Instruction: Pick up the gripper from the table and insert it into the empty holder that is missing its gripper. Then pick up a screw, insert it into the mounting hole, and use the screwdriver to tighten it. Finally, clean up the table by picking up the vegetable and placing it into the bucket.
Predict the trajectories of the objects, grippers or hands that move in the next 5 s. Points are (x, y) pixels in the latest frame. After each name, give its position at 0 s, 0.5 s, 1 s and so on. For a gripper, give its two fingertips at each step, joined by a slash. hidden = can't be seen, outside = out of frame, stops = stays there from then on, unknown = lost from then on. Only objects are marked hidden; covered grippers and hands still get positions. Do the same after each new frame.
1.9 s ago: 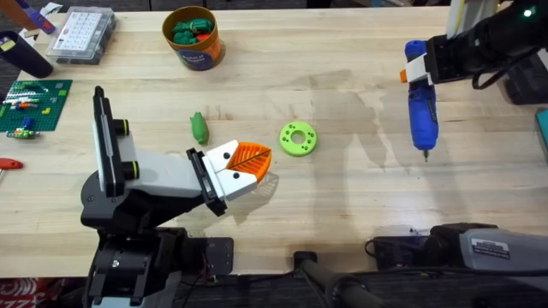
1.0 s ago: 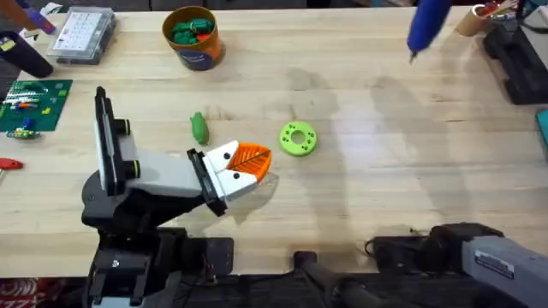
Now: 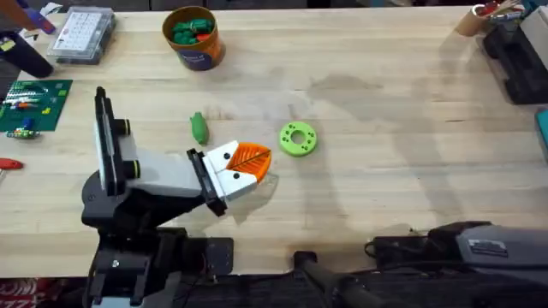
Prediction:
blue electric screwdriver: hidden hidden (224, 3) (223, 3) (220, 5) (210, 12) (204, 21) (203, 32) (201, 42) (200, 52) (201, 60)
robot's right gripper: outside outside outside outside outside outside outside outside outside (157, 12)/(157, 11) (167, 39)/(167, 38)

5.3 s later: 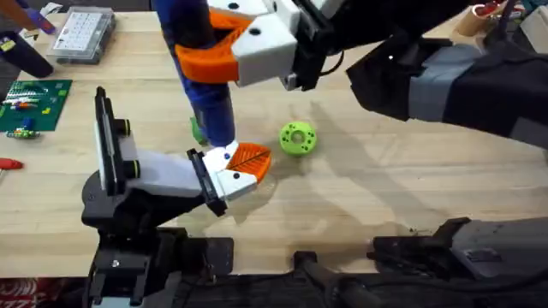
blue electric screwdriver: (200, 63) (200, 68) (199, 71) (199, 73) (198, 74) (197, 75) (197, 77) (197, 78) (194, 68) (191, 46) (214, 45)
robot's right gripper: (169, 50)/(169, 49) (174, 59)/(173, 58) (169, 69)/(169, 68) (170, 69)/(169, 68) (171, 72)/(170, 71) (169, 75)/(168, 74) (168, 76)/(167, 75) (169, 79)/(169, 78) (169, 79)/(169, 78) outside outside

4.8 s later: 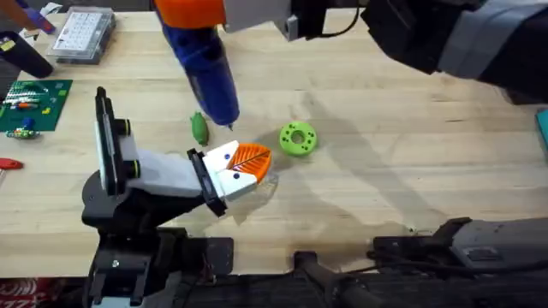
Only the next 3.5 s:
blue electric screwdriver: (199, 41) (236, 51) (278, 49) (320, 63) (362, 78) (372, 92) stops
robot's left gripper: (271, 155)/(271, 155) (271, 154)/(271, 154) (270, 154)/(270, 154) (270, 154)/(270, 154) (270, 153)/(270, 153) (270, 153)/(270, 153) (270, 152)/(270, 152) (258, 135)/(282, 172)
robot's right gripper: outside (201, 12)/(201, 12) (246, 27)/(246, 26) (295, 42)/(295, 42) (349, 71)/(349, 71) (354, 93)/(354, 93) (356, 92)/(356, 92) (353, 103)/(365, 75)

